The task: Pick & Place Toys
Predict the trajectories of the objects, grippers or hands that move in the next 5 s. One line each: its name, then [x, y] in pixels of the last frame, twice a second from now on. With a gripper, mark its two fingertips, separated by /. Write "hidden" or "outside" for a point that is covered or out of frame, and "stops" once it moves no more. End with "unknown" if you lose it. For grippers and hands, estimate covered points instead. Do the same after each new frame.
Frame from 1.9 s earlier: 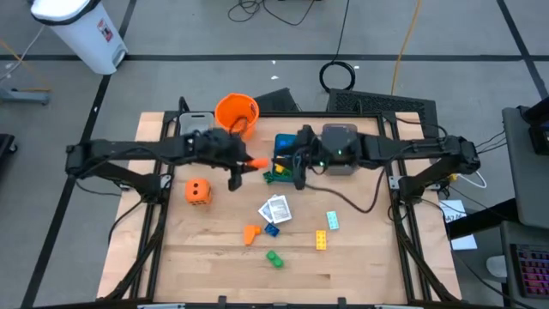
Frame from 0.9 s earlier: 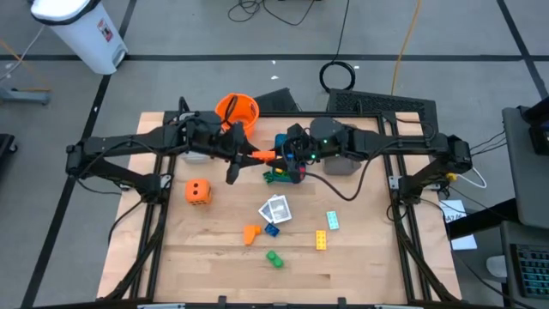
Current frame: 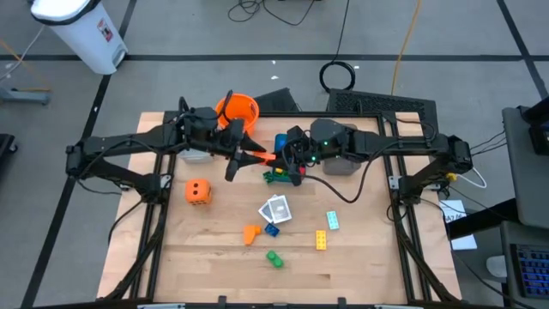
red-orange toy brick: [264, 156] [279, 151] [293, 145] [301, 140] [303, 139] [301, 141] [300, 144] stops
robot's left gripper: [266, 152]/[265, 161] [257, 114]/[255, 130] [254, 110]/[252, 126] [255, 111]/[253, 126] [259, 111]/[258, 126] [261, 112]/[260, 127] [261, 112]/[260, 127] [260, 129]/[255, 143] [259, 161]/[250, 175] [261, 170]/[257, 185] [280, 207]/[278, 223]
robot's right gripper: [267, 161]/[268, 157] [276, 151]/[278, 147] [296, 149]/[299, 145] [301, 145]/[304, 143] [302, 139]/[306, 138] [301, 141]/[305, 140] [299, 143]/[305, 142] [279, 123]/[282, 122] [281, 113]/[282, 111] stops

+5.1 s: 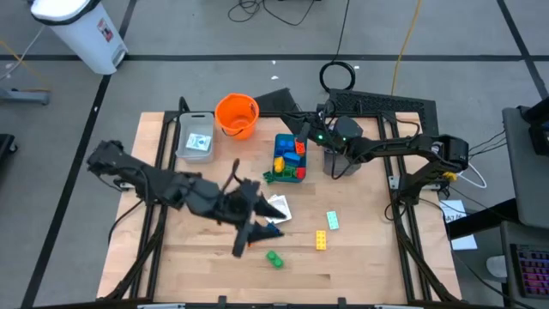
dark green square brick: [269, 177] [269, 177] [269, 177] [269, 177] [269, 177] [269, 177] [268, 177] [265, 176] [262, 176] [254, 180] [250, 184]
robot's left gripper: [286, 218]/[284, 235] [286, 242]/[279, 260] [273, 223]/[263, 239] [254, 190]/[247, 203] [255, 190]/[255, 200] [262, 166]/[266, 177] [261, 164]/[267, 174] [262, 162]/[267, 172] [257, 163]/[262, 173] [243, 165]/[249, 175] [243, 166]/[249, 175]
robot's right gripper: [280, 115]/[282, 113] [280, 115]/[282, 113] [282, 111]/[282, 111] [281, 111]/[281, 106] [303, 144]/[306, 135] [324, 141]/[328, 132] [341, 141]/[346, 132] stops

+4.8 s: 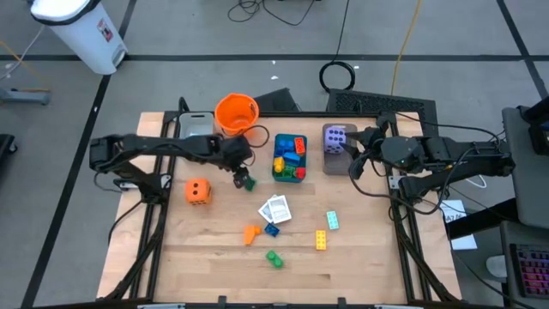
dark green square brick: [250, 184] [251, 185] hidden hidden hidden hidden [280, 161] [282, 162] [287, 163] stops
robot's left gripper: [243, 162]/[248, 172] [245, 175]/[252, 183] [247, 176]/[255, 184] [247, 178]/[255, 186] [249, 180]/[254, 185] [262, 168]/[266, 174] [279, 142]/[283, 148] [288, 161]/[291, 167] [291, 163]/[295, 170] [291, 152]/[297, 161] [287, 135]/[292, 145]

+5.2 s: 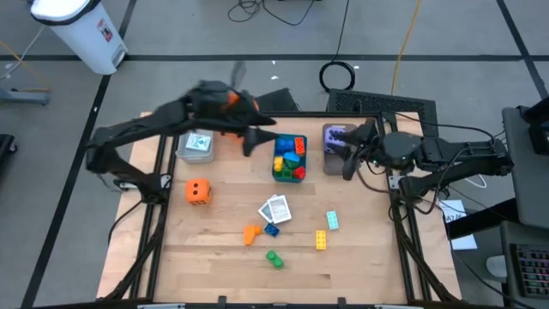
light blue toy brick: [332, 220] hidden hidden hidden hidden hidden hidden hidden hidden [298, 151] [298, 150]
robot's left gripper: [276, 124]/[279, 136] [270, 151]/[265, 168] [273, 178]/[267, 193] [272, 178]/[267, 192] [272, 178]/[266, 192] [273, 171]/[268, 184] [273, 170]/[268, 184] [273, 170]/[268, 184] [273, 164]/[269, 178] [275, 154]/[274, 167] [287, 154]/[289, 165]
robot's right gripper: [327, 143]/[331, 136] [312, 159]/[314, 151] [306, 210]/[310, 204] [328, 214]/[335, 211] [336, 216]/[345, 213] [324, 220]/[338, 216] [333, 216]/[345, 213] [342, 211]/[348, 209] [328, 184]/[333, 183] [303, 153]/[305, 152] [298, 145]/[299, 143]

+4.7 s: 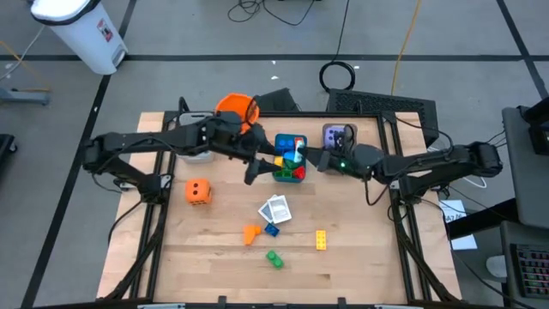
light blue toy brick: [298, 151] [298, 150] [298, 149] [298, 149] [298, 149] [297, 149] [293, 153] [289, 160] [286, 167] stops
robot's left gripper: [282, 155]/[282, 168] [292, 156]/[293, 165] [300, 152]/[299, 159] [300, 152]/[298, 159] [300, 153]/[298, 159] [299, 155]/[298, 160] [289, 151]/[289, 157] [285, 165]/[287, 171] [283, 168]/[286, 175] [283, 163]/[283, 171] [234, 142]/[223, 159]
robot's right gripper: [298, 148]/[300, 147] [298, 145]/[299, 143] [297, 147]/[298, 144] [297, 147]/[298, 144] [297, 147]/[298, 144] [300, 145]/[300, 139] [317, 138]/[315, 132] [313, 143]/[312, 137] [312, 144]/[311, 139] [312, 143]/[311, 139] [308, 147]/[305, 145]

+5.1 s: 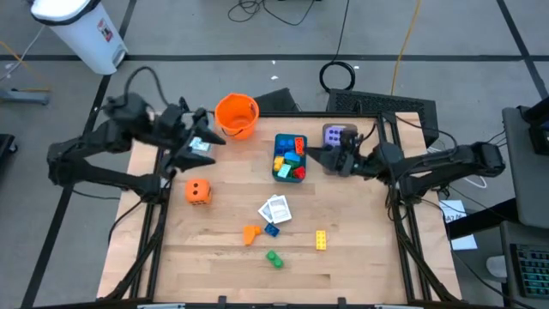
robot's left gripper: [227, 144]/[216, 162] [251, 179]/[243, 194] [263, 206]/[265, 224] [272, 210]/[274, 231] [274, 198]/[281, 214] [277, 212]/[281, 226] [265, 206]/[269, 220] stops
robot's right gripper: [307, 151]/[302, 148] [300, 182]/[295, 177] [320, 231]/[311, 222] [324, 246]/[316, 234] [321, 247]/[315, 236] [297, 225]/[299, 217] [287, 226]/[294, 222] [288, 218]/[294, 215] [290, 216]/[296, 213] [285, 217]/[291, 216] [283, 218]/[288, 217]

